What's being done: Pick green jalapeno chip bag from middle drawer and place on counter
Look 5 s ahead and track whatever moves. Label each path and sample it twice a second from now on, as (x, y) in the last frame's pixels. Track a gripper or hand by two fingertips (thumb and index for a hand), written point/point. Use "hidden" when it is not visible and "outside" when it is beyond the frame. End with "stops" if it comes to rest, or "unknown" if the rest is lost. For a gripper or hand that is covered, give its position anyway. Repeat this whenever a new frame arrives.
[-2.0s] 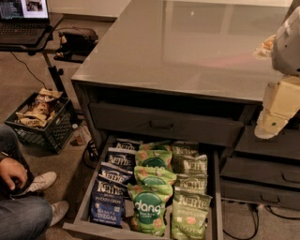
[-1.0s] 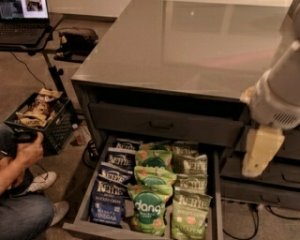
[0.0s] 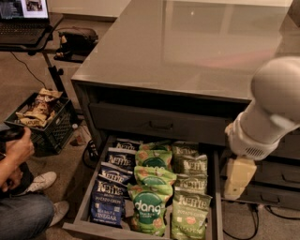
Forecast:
green jalapeno chip bag: (190, 216) (190, 216) (190, 216) (190, 216) (190, 216) (190, 216) (190, 216) (190, 219) (190, 220) (193, 219) (202, 212)
robot gripper: (231, 197)/(227, 132) (214, 208)/(213, 151) (206, 214)/(205, 161) (201, 218)/(201, 168) (197, 224)/(198, 178) (192, 222)/(196, 180) (190, 217)/(195, 186) (192, 210)/(195, 198) (193, 207)/(195, 203) (198, 208)/(199, 204) (207, 204)/(209, 200)
hand on the right: (28, 128)/(28, 137) outside outside (25, 132)/(26, 141) (34, 135)/(34, 143) (36, 140)/(34, 148) (28, 141)/(30, 150) (19, 140)/(22, 147) outside outside outside

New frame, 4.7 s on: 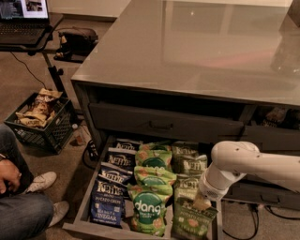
green jalapeno chip bag: (194, 219) (206, 208) (210, 201) (211, 188) (212, 160) (214, 144) (217, 128) (218, 118) (216, 118) (219, 95) (220, 76)
robot gripper: (200, 209)/(201, 204) (211, 202)/(212, 197) (216, 195)/(217, 191) (216, 181)/(217, 176) (217, 152)/(218, 147) (219, 133)/(220, 129) (221, 115)/(221, 110) (223, 102)/(223, 98) (222, 102)/(223, 97) (226, 78)/(227, 73) (227, 57)/(227, 53)

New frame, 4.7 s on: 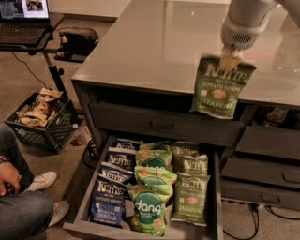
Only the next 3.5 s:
green jalapeno chip bag: (221, 87) (220, 70) (220, 53) (218, 41) (211, 44) (206, 46) (205, 44) (205, 41)
robot gripper: (227, 69)/(228, 65) (226, 51)/(227, 47) (225, 32)/(225, 28) (221, 22)/(222, 18) (212, 28)/(213, 24) (205, 34)/(206, 27) (204, 37)/(206, 23) (203, 41)/(206, 18)

